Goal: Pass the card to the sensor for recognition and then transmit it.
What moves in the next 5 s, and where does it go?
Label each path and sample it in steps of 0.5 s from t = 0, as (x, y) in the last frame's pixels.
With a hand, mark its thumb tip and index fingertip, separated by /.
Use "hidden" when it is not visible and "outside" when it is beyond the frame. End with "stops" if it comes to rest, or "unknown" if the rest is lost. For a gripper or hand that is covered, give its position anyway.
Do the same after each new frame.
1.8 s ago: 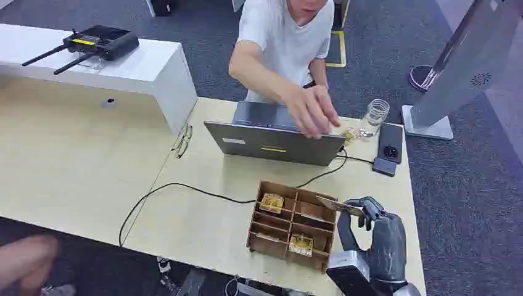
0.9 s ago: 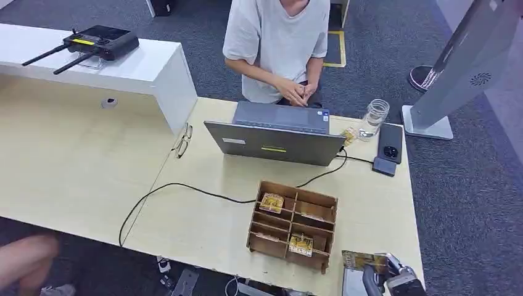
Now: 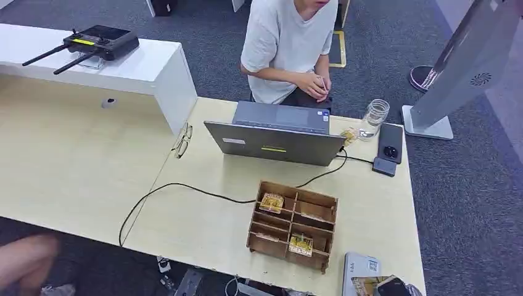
yellow printed card: (373, 287) (367, 285) (367, 282) (368, 275) (366, 271) (364, 268) (362, 265) (369, 255) (376, 246) (380, 232) (378, 212)
robot hand: (379, 294)/(388, 281) (375, 291)/(385, 279) (374, 287)/(381, 274) (373, 280)/(380, 267) (372, 276)/(379, 262) (371, 273)/(377, 259) (369, 271)/(376, 256) (375, 262)/(382, 248) (381, 253)/(388, 240) (384, 239)/(391, 227) (383, 219)/(388, 206)
human hand on the left: (322, 80)/(325, 93) (315, 84)/(317, 97) (314, 85)/(315, 99) (314, 85)/(316, 98) (314, 86)/(316, 98) (313, 86)/(315, 98) (311, 87)/(315, 98) (307, 83)/(311, 94) (303, 80)/(306, 91) (305, 84)/(307, 97) (318, 99)/(315, 117)
human hand on the right: (322, 80)/(320, 94) (314, 84)/(311, 98) (312, 86)/(310, 100) (313, 86)/(310, 100) (313, 85)/(310, 99) (314, 85)/(310, 98) (314, 84)/(310, 96) (309, 83)/(305, 96) (305, 82)/(300, 95) stops

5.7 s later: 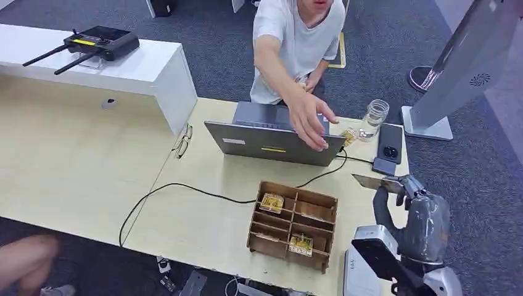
yellow printed card: (377, 183) (367, 167) (352, 145) (335, 70) hidden hidden hidden (300, 78) (301, 81) (303, 80) (307, 75)
black smartphone: (391, 143) (391, 143) (391, 143) (391, 143) (391, 143) (391, 143) (391, 143) (393, 141) (402, 131) (382, 106) (341, 71)
robot hand: (382, 190)/(384, 178) (371, 173)/(375, 161) (352, 165)/(359, 147) (322, 186)/(364, 125) (359, 237)/(352, 162) (375, 253)/(360, 170) (359, 258)/(365, 178) (321, 257)/(357, 192) (324, 252)/(348, 196) (320, 246)/(337, 195) (311, 241)/(325, 191)
human hand on the left: (337, 121)/(327, 146) (341, 141)/(341, 157) (332, 136)/(336, 146) (324, 68)/(320, 77) (311, 77)/(310, 88) (309, 81)/(309, 92) (307, 79)/(309, 90) (303, 72)/(309, 84) (301, 75)/(311, 85) (304, 74)/(313, 85) (309, 70)/(315, 85)
human hand on the right: (305, 83)/(299, 91) (307, 85)/(303, 93) (306, 84)/(302, 94) (301, 84)/(294, 93) (306, 80)/(300, 90) (308, 80)/(302, 91) (320, 82)/(320, 93) (352, 91)/(362, 102) (385, 108)/(401, 123) (374, 96)/(389, 109) (333, 65)/(345, 71)

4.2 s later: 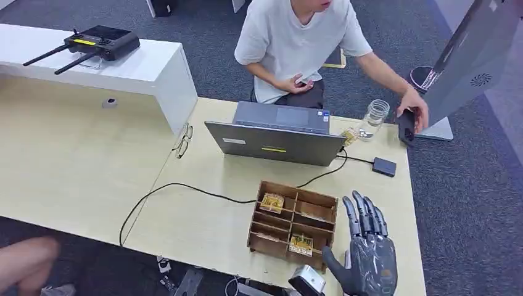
yellow printed card: (301, 83) (304, 78) (306, 75) (302, 78) (297, 81) (293, 83) (283, 81) hidden hidden hidden hidden
yellow printed card: (312, 216) (312, 216) (312, 216) (312, 216) (312, 216) (312, 216) (313, 215) (315, 217) (317, 214) (321, 204) (324, 195)
black smartphone: (406, 128) (366, 92) (329, 64) (310, 64) (290, 65) (262, 69) (222, 93) (205, 106) (202, 109) stops
robot hand: (325, 249)/(345, 198) (316, 244)/(332, 193) (309, 239)/(322, 190) (310, 237)/(322, 194) (311, 235)/(321, 198) (311, 232)/(320, 201) (312, 230)/(315, 210) (312, 227)/(312, 215) (317, 220)/(316, 210) (324, 213)/(324, 204) (332, 206)/(331, 197)
human hand on the left: (301, 76)/(311, 85) (306, 72)/(314, 85) (307, 69)/(313, 85) (292, 67)/(303, 85) (277, 64)/(293, 84) (273, 68)/(288, 85) (282, 78)/(287, 86) outside outside outside (270, 54)/(254, 68)
human hand on the right: (399, 114)/(416, 132) (357, 84)/(371, 94) (322, 59)/(332, 64) (308, 60)/(313, 68) (295, 61)/(294, 72) (271, 63)/(268, 78) (227, 77)/(231, 98) (215, 90)/(215, 111) (227, 93)/(224, 111) (246, 91)/(244, 105) (266, 90)/(264, 100)

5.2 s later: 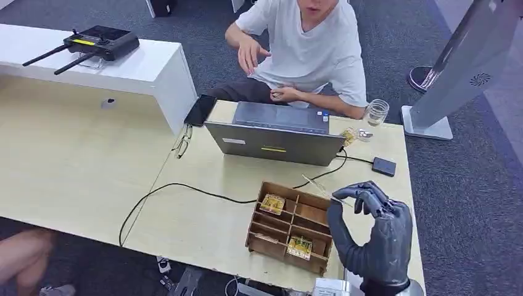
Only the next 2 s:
yellow printed card: (325, 191) (312, 159) (307, 123) (302, 87) (299, 65)
robot hand: (335, 203)/(333, 195) (325, 170)/(324, 164) (321, 159)/(335, 123) (317, 149)/(346, 82) (315, 142)/(353, 58)
human hand on the left: (270, 54)/(254, 68) (281, 87)/(269, 112) (286, 78)/(281, 98) (292, 69)/(293, 83) (295, 64)/(301, 74)

